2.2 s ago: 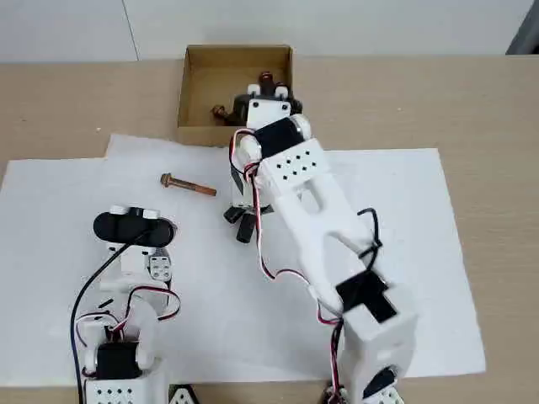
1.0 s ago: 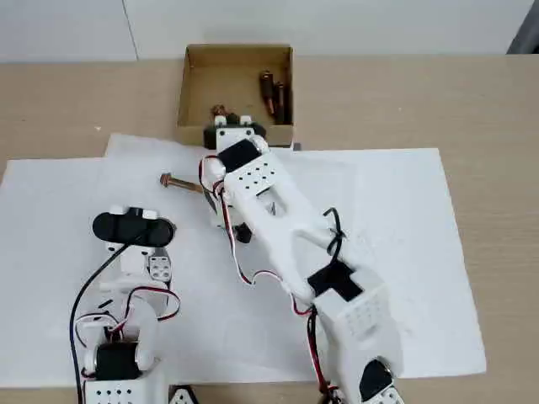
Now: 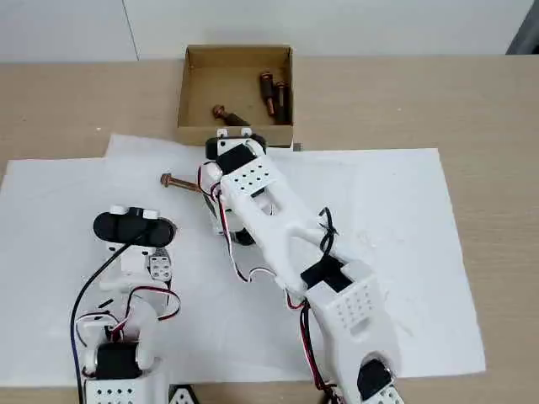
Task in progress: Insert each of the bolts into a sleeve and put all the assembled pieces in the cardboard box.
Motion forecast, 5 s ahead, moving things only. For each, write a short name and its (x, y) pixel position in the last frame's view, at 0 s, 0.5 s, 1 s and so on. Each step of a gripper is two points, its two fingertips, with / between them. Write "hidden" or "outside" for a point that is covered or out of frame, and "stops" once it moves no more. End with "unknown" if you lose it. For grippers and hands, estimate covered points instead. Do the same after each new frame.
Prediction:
black sleeve: (246, 230) hidden hidden (363, 238) (362, 249) (361, 256) (361, 256) (362, 259) stops
left gripper: (145, 229)/(152, 229) (145, 229)/(152, 229) (142, 228)/(150, 228) (139, 228)/(147, 228) (127, 235)/(136, 235) (113, 216)/(127, 214) (119, 199)/(143, 182) (136, 196)/(162, 170) (152, 194)/(174, 167) (164, 193)/(181, 170) (167, 195)/(181, 179)
right gripper: (236, 236)/(255, 237) (233, 198)/(253, 200) (283, 215)/(303, 219) (332, 233)/(352, 238) (351, 249)/(371, 256) (349, 256)/(371, 263) (349, 256)/(371, 263) (350, 259)/(371, 266) stops

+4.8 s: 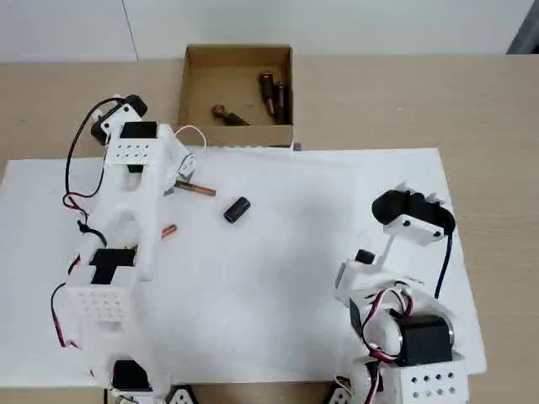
black sleeve: (362, 263) (362, 263) (362, 263) (362, 262) (369, 239) (373, 241) (364, 240) (323, 234) (284, 237) (251, 245) (249, 247)
copper-coloured bolt: (188, 184) (183, 199) (183, 199) (183, 199) (176, 162) (141, 142) (130, 203) (132, 228) (135, 209) (160, 194) (195, 197)
left gripper: (167, 194)/(183, 174) (168, 195)/(179, 185) (169, 196)/(180, 186) (170, 196)/(180, 187) (164, 154)/(175, 147) (132, 129)/(144, 126) (120, 196)/(132, 195) (126, 225)/(138, 223) (128, 206)/(140, 203) (153, 190)/(165, 189) (187, 193)/(200, 192)
right gripper: (350, 263)/(371, 270) (350, 263)/(371, 270) (350, 263)/(371, 269) (350, 262)/(371, 268) (356, 241)/(379, 247) (360, 244)/(384, 247) (351, 245)/(375, 245) (312, 242)/(334, 236) (275, 245)/(294, 234) (244, 253)/(260, 238) (242, 254)/(258, 238)

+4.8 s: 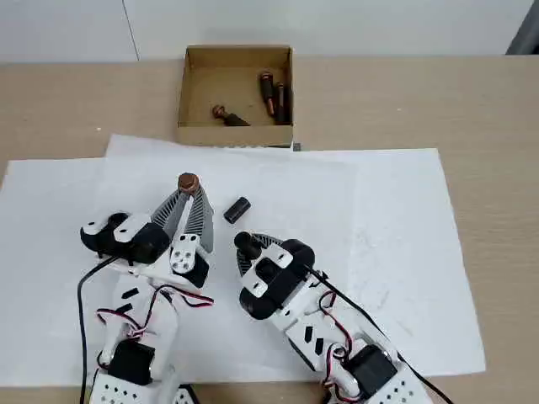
black sleeve: (248, 246) (251, 248) (254, 250) (254, 250) (256, 250) hidden hidden hidden hidden (271, 251) (274, 220)
copper-coloured bolt: (190, 194) (204, 202) (218, 211) (230, 221) (239, 227) (246, 243) (252, 253) (258, 254) (264, 251) (271, 249) (274, 220)
left gripper: (183, 190)/(196, 190) (192, 197)/(205, 195) (202, 203)/(214, 199) (213, 213)/(226, 209) (224, 220)/(236, 216) (234, 238)/(247, 236) (236, 244)/(253, 251) (213, 238)/(232, 249) (177, 233)/(194, 239) (141, 228)/(157, 228) (140, 230)/(148, 230)
right gripper: (240, 252)/(257, 237) (244, 255)/(261, 240) (248, 258)/(264, 242) (248, 258)/(264, 242) (249, 257)/(266, 242) (247, 258)/(264, 243) (246, 259)/(263, 244) (250, 259)/(267, 245) (256, 257)/(274, 246) (262, 256)/(281, 247) (262, 223)/(285, 220)

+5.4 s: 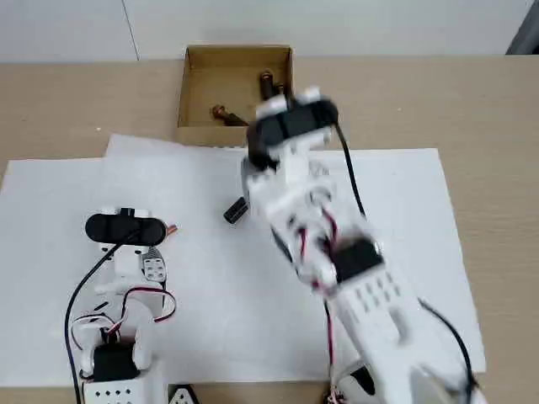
black sleeve: (259, 153) (246, 82) hidden hidden (257, 102) hidden hidden (257, 102) stops
copper-coloured bolt: (259, 153) (246, 82) hidden hidden (257, 103) hidden hidden (257, 103) stops
right gripper: (248, 160)/(270, 156) (237, 91)/(257, 87) (242, 101)/(260, 95) (242, 103)/(267, 94) (249, 114)/(277, 109) (247, 160)/(275, 163) (236, 190)/(265, 197) (219, 197)/(250, 202) (216, 201)/(246, 205) (218, 202)/(244, 204) (220, 202)/(241, 203)

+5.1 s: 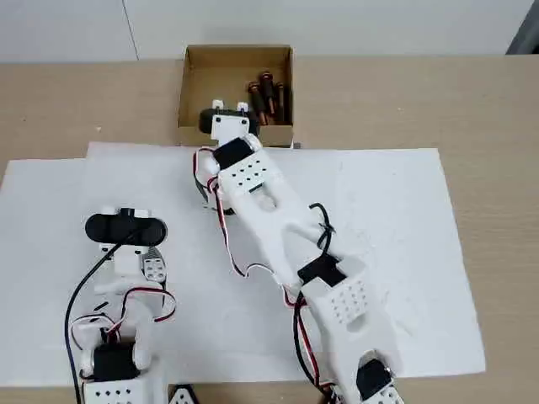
black sleeve: (231, 202) hidden (347, 170) (376, 225) (386, 248) (384, 254) stops
left gripper: (140, 230)/(148, 230) (140, 230)/(148, 230) (138, 230)/(147, 230) (131, 238)/(139, 238) (119, 237)/(128, 237) (114, 230)/(123, 232) (116, 248)/(129, 260) (111, 231)/(127, 249) (111, 226)/(131, 252) (114, 226)/(134, 251) (117, 226)/(138, 251)
right gripper: (221, 202)/(240, 203) (243, 162)/(264, 166) (317, 170)/(340, 176) (362, 227)/(385, 238) (373, 251)/(394, 260) (371, 256)/(392, 264) stops

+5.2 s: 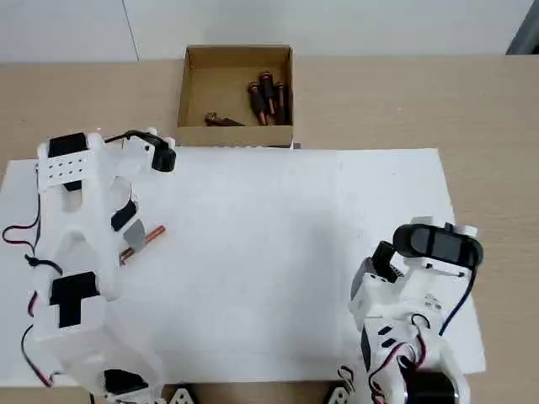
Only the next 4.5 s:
copper-coloured bolt: (139, 246) (139, 245) (140, 235) (144, 199) (134, 199) (142, 238) (146, 244) stops
left gripper: (118, 226)/(140, 251) (124, 235)/(141, 258) (131, 238)/(139, 247) (137, 207)/(146, 213) (130, 212)/(141, 209) (142, 247)/(151, 236) (145, 254)/(162, 225) (139, 254)/(177, 199) (115, 243)/(176, 221) (94, 238)/(152, 260)

